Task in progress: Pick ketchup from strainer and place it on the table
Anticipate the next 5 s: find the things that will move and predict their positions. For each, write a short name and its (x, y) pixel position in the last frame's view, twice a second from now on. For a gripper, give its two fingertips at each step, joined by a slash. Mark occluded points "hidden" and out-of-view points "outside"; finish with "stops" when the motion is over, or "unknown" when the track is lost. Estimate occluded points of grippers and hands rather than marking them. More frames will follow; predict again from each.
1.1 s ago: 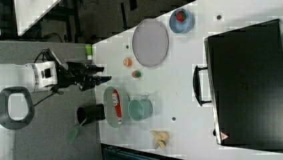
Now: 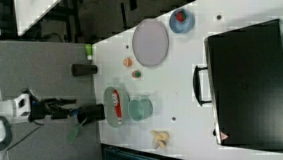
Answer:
red ketchup bottle: (117, 105) (117, 105) (117, 105) (117, 105) (117, 105) (117, 104) (106, 102) (94, 100) (98, 93) (118, 81) (139, 74)
black robot gripper: (76, 101)/(78, 111) (84, 105)/(88, 111) (91, 108)/(97, 112) (106, 110)/(111, 111) (113, 109)/(117, 109) (118, 107)/(120, 107) (107, 105)/(110, 106) (95, 104)/(98, 104) (98, 97)/(102, 98) (119, 85)/(123, 87) (139, 79)/(143, 81)

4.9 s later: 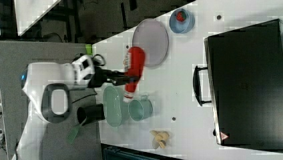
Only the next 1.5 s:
red ketchup bottle: (134, 72) (155, 81) (168, 87) (172, 90)
black robot gripper: (134, 76)/(138, 79) (155, 87)/(159, 89) (165, 92)/(169, 95) (167, 93)/(171, 95)

